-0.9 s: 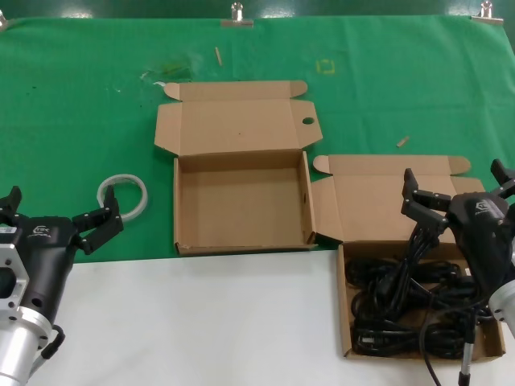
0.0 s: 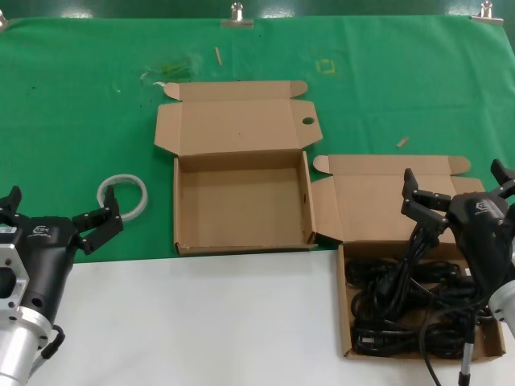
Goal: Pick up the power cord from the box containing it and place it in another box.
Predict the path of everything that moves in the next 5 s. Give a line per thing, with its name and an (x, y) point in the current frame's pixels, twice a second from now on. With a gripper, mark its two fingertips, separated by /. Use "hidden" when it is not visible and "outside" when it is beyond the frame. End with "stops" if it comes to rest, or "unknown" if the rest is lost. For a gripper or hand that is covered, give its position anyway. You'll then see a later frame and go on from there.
bundled black power cord: (406, 268) (406, 268) (406, 268) (406, 267) (404, 264) (399, 250) (384, 197) (283, 150) (268, 178) (286, 173) (296, 170)
robot's left gripper: (24, 179)/(114, 183) (26, 178)/(113, 182) (39, 173)/(105, 176) (54, 170)/(93, 171) (68, 168)/(80, 169) stops
robot's right gripper: (410, 174)/(494, 165) (394, 210)/(476, 201) (400, 242)/(472, 252) (386, 229)/(439, 247) (385, 236)/(423, 248) (400, 236)/(414, 241) (394, 190)/(404, 192) (275, 132)/(285, 131) (255, 162)/(264, 160) (261, 174)/(277, 171) (262, 157)/(298, 149)

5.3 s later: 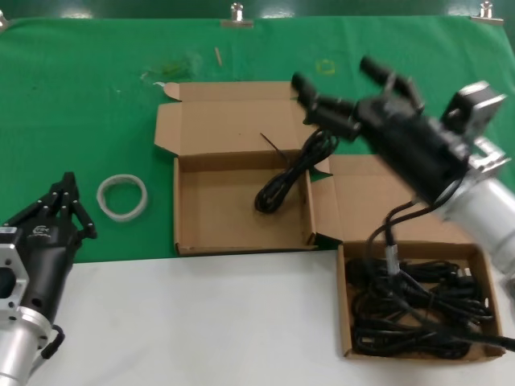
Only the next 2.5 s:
robot's left gripper: (72, 168)/(77, 168) (71, 168)/(78, 168) (65, 168)/(83, 169) (47, 171)/(99, 173) (33, 175)/(109, 179) (24, 179)/(114, 182)
robot's right gripper: (302, 77)/(360, 63) (341, 50)/(419, 27) (356, 76)/(438, 57) (371, 102)/(454, 86) (387, 128)/(470, 115) (402, 155)/(486, 144)

